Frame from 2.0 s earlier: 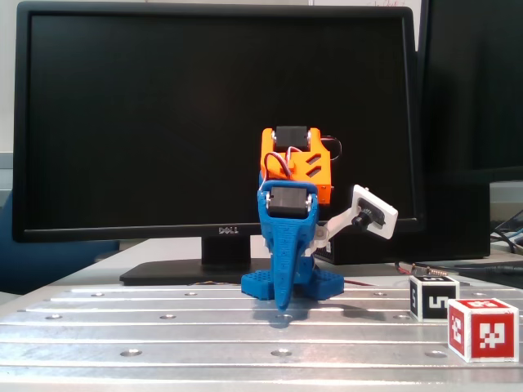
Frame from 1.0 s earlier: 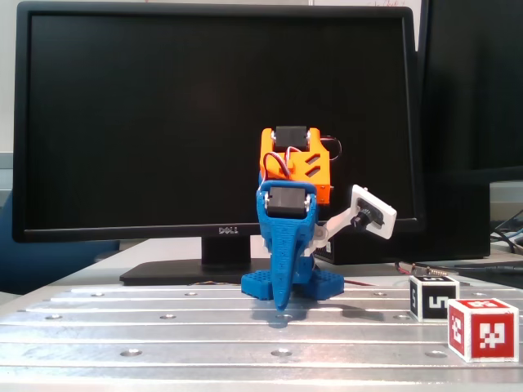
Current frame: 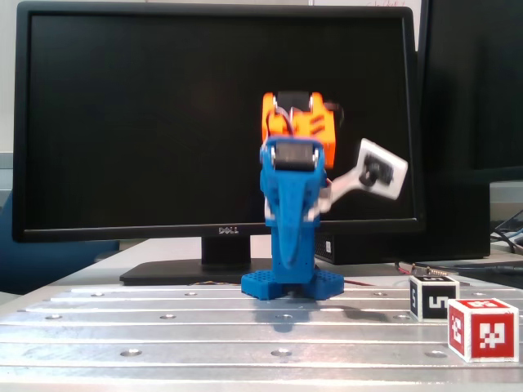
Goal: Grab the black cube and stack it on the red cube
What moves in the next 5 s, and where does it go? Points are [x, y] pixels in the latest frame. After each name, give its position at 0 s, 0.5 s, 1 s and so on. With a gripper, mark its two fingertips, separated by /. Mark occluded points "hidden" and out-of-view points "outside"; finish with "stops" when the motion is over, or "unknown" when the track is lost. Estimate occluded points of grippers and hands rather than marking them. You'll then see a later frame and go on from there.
blue robot gripper: [288, 264]/[288, 265] [341, 259]/[345, 259] [394, 253]/[401, 253] [414, 261]/[424, 258] [405, 266]/[471, 266] [399, 271]/[464, 272] [404, 283]/[469, 283] [400, 299]/[464, 299] [404, 302]/[467, 301] [406, 302]/[465, 301] [409, 302]/[463, 300]

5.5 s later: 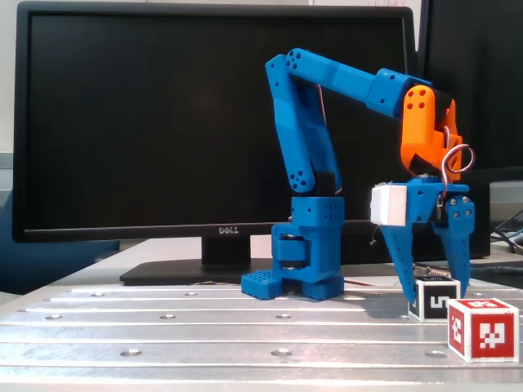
black cube with white markers: [434, 298] [439, 277] [438, 252] [452, 259] [476, 265] [488, 269] [488, 272] [486, 275] stops
blue robot gripper: [412, 302]/[461, 300] [417, 279]/[468, 277] [412, 256]/[467, 254] [425, 263]/[484, 260] [447, 269]/[510, 265] [457, 273]/[521, 268] [456, 277]/[521, 272] [452, 282]/[521, 276] [439, 283]/[509, 277] [386, 262]/[438, 261] [334, 242]/[366, 244]

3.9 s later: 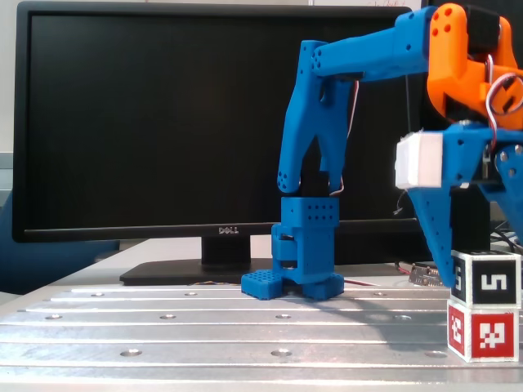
blue robot gripper: [449, 287]/[521, 280] [397, 267]/[452, 264] [344, 246]/[381, 247] [300, 235]/[319, 239] [287, 256]/[294, 262] [276, 273]/[273, 279] [273, 271]/[271, 275] [279, 275]/[278, 278] [282, 288]/[281, 291] [283, 298]/[282, 302] [284, 306]/[283, 310]

